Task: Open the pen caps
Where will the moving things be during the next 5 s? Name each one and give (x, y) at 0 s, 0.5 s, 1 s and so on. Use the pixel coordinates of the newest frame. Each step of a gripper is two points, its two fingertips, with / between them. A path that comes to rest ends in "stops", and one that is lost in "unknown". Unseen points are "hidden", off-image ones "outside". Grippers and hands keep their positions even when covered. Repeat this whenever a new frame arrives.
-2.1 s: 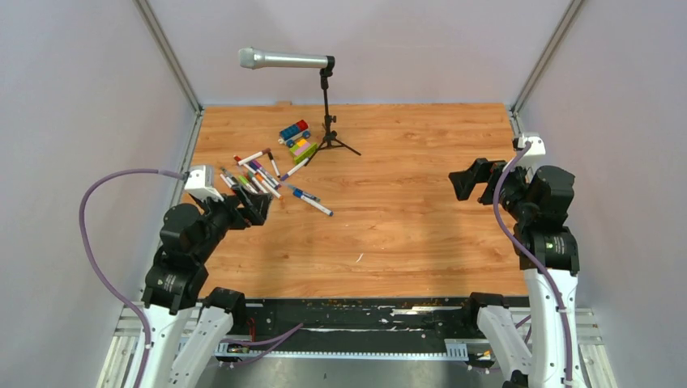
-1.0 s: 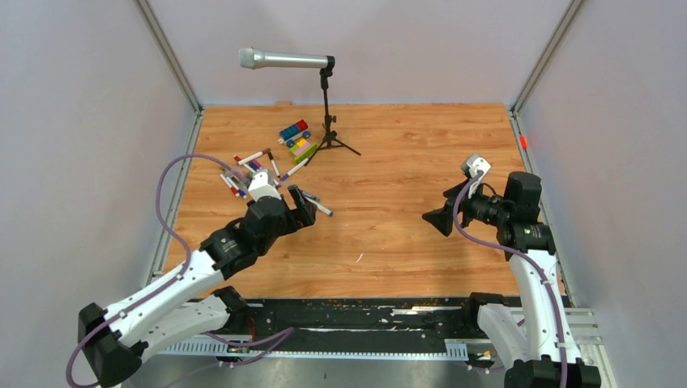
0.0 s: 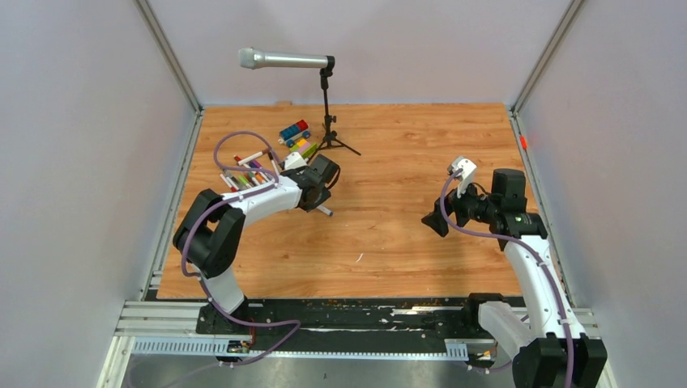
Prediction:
white marker body: (316, 204) (316, 204) (316, 204) (316, 206) (311, 209) (301, 220) (331, 214) (363, 213) (387, 213) (393, 211) (397, 215)
blue marker cap: hidden hidden hidden hidden hidden hidden (330, 189) (361, 189) (386, 188) (392, 187) (395, 191)
robot's left gripper: (312, 203)/(321, 196) (312, 206)/(320, 200) (314, 207)/(320, 203) (313, 210)/(319, 206) (313, 213)/(315, 211) (300, 224)/(302, 223) (329, 220)/(331, 220) (379, 216)/(380, 217) (390, 219)/(391, 220) (395, 217)/(397, 219) (399, 222)/(401, 224)
robot's right gripper: (422, 219)/(442, 199) (423, 219)/(443, 200) (423, 219)/(443, 199) (424, 219)/(444, 198) (424, 218)/(445, 197) (421, 222)/(440, 200) (412, 235)/(418, 210) (404, 235)/(401, 214) (399, 224)/(395, 208) (393, 222)/(390, 207) (393, 214)/(391, 204)

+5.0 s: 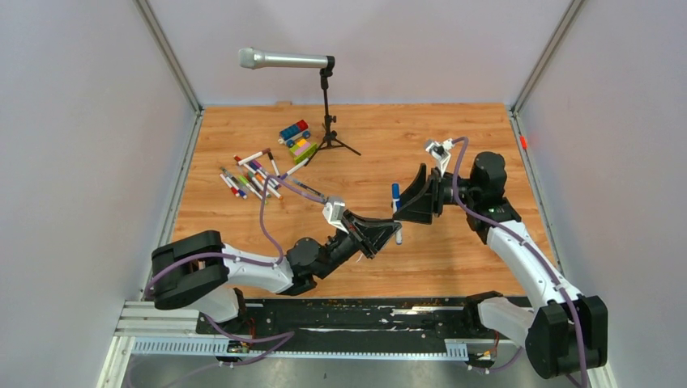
white marker body: (397, 215) (396, 215) (400, 220) (404, 229) (404, 231) (403, 226) (398, 210) (392, 213) (395, 212) (404, 189) (418, 175)
blue marker cap: (395, 191) (393, 190) (395, 197) (398, 208) (398, 209) (399, 202) (394, 186) (380, 159) (348, 141) (338, 171) hidden
robot's left gripper: (399, 222)/(400, 224) (398, 221)/(399, 222) (379, 221)/(394, 236) (383, 204)/(397, 216) (397, 205)/(405, 212) (404, 198)/(404, 198) (396, 179)/(396, 179) (389, 174)/(389, 174) (316, 80)/(316, 80) (337, 165)/(337, 165) (347, 176)/(347, 176)
robot's right gripper: (393, 214)/(391, 204) (390, 214)/(389, 212) (394, 220)/(394, 218) (397, 231)/(397, 228) (397, 233)/(397, 230) (397, 226)/(396, 223) (392, 209)/(393, 206) (386, 206)/(387, 203) (384, 242)/(384, 240) (400, 201)/(402, 199) (415, 173)/(418, 173)

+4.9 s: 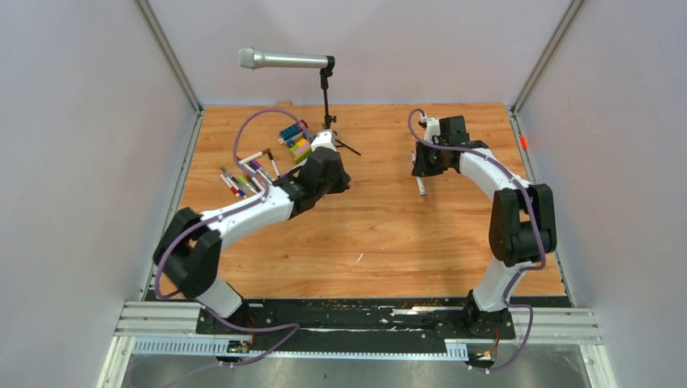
thin blue pen: hidden (309, 189) (309, 189) (309, 189) (309, 189) hidden (309, 189) (309, 189) (309, 189) (308, 192) (307, 207)
robot's left gripper: (347, 178)/(347, 178) (342, 178)/(342, 178) (338, 182)/(341, 182) (332, 182)/(342, 181) (314, 185)/(337, 185) (296, 204)/(320, 194) (302, 185)/(316, 177) (304, 188)/(314, 183) (305, 189)/(311, 186) (307, 193)/(308, 192) (305, 207)/(305, 207)
robot's right gripper: (414, 173)/(417, 173) (415, 172)/(418, 171) (414, 175)/(419, 175) (413, 174)/(425, 173) (417, 194)/(435, 180) (415, 202)/(431, 184) stops

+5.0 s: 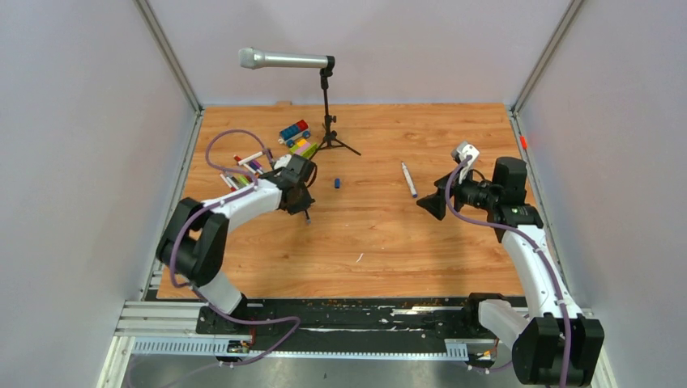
thin blue pen: (305, 207) (332, 202) (358, 198) (379, 194) (397, 191) (399, 191) (403, 199) (405, 208) (405, 210) (405, 212) (403, 216)
clear pen cap: hidden hidden (356, 174) (378, 171) (397, 167) (398, 166) (401, 174) (404, 183) (404, 184) (404, 183) (401, 175)
robot's left gripper: (304, 207)/(304, 207) (334, 201)/(334, 201) (357, 201)/(357, 201) (383, 200)/(383, 200) (400, 197)/(400, 197) (403, 195)/(403, 195) (394, 184)/(404, 188) (408, 178)/(408, 185) (410, 185)/(410, 188) (412, 186)/(412, 186) (401, 184)/(401, 184)
robot's right gripper: (417, 201)/(432, 184) (411, 226)/(415, 205) (413, 233)/(415, 211) (408, 231)/(408, 213) (398, 220)/(396, 207) (393, 210)/(393, 209) (395, 220)/(394, 219) (398, 229)/(397, 228) (398, 229)/(397, 228) (399, 229)/(395, 223) (395, 213)/(394, 207)

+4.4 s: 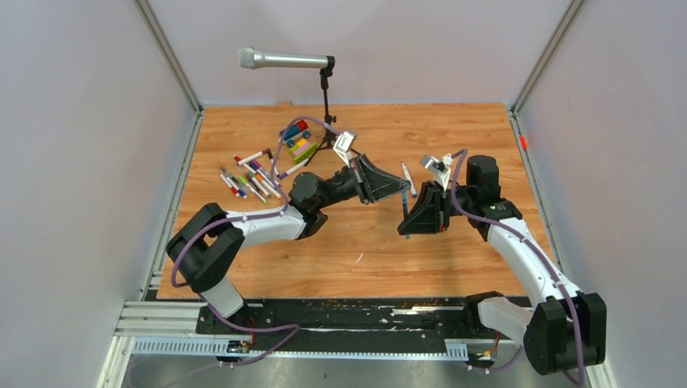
thin blue pen: (406, 211) (403, 215) (401, 218) (402, 219) (417, 206) (426, 192) (426, 183) (420, 185) stops
clear pen cap: (405, 185) (402, 177) (399, 169) (392, 160) (367, 145) hidden hidden hidden hidden hidden hidden
robot's left gripper: (411, 186)/(411, 186) (405, 185)/(405, 185) (402, 183)/(402, 183) (387, 129)/(387, 129) (364, 123)/(364, 123) (351, 190)/(351, 190) (339, 210)/(339, 210) (339, 211)/(339, 211) (351, 197)/(351, 197) (354, 190)/(354, 190) (348, 186)/(348, 186)
robot's right gripper: (398, 230)/(398, 228) (396, 210)/(394, 203) (391, 217)/(390, 213) (389, 233)/(388, 232) (403, 215)/(404, 213) (425, 188)/(427, 188) (420, 185)/(422, 185) (417, 186)/(423, 185) (416, 191)/(423, 188) (421, 198)/(428, 194) (421, 197)/(427, 192)

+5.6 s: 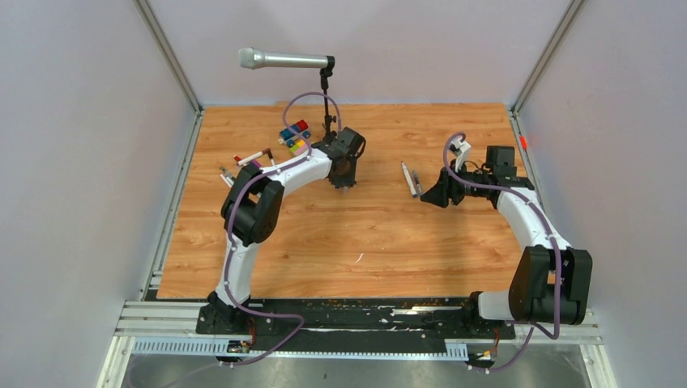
white marker with red cap: (230, 185) (230, 185) hidden hidden hidden hidden (230, 185) (230, 185) (228, 186) (238, 185) (260, 179)
robot's left gripper: (345, 185)/(350, 186) (326, 176)/(336, 177) (273, 194)/(302, 193) (250, 199)/(275, 188) (228, 188)/(248, 174) (224, 193)/(237, 185) (228, 194)/(235, 190) (230, 195)/(236, 191) (231, 195)/(232, 194) (231, 195)/(231, 195) (292, 190)/(292, 190)
robot's right gripper: (421, 197)/(427, 192) (423, 198)/(429, 192) (422, 205)/(429, 194) (421, 211)/(429, 197) stops

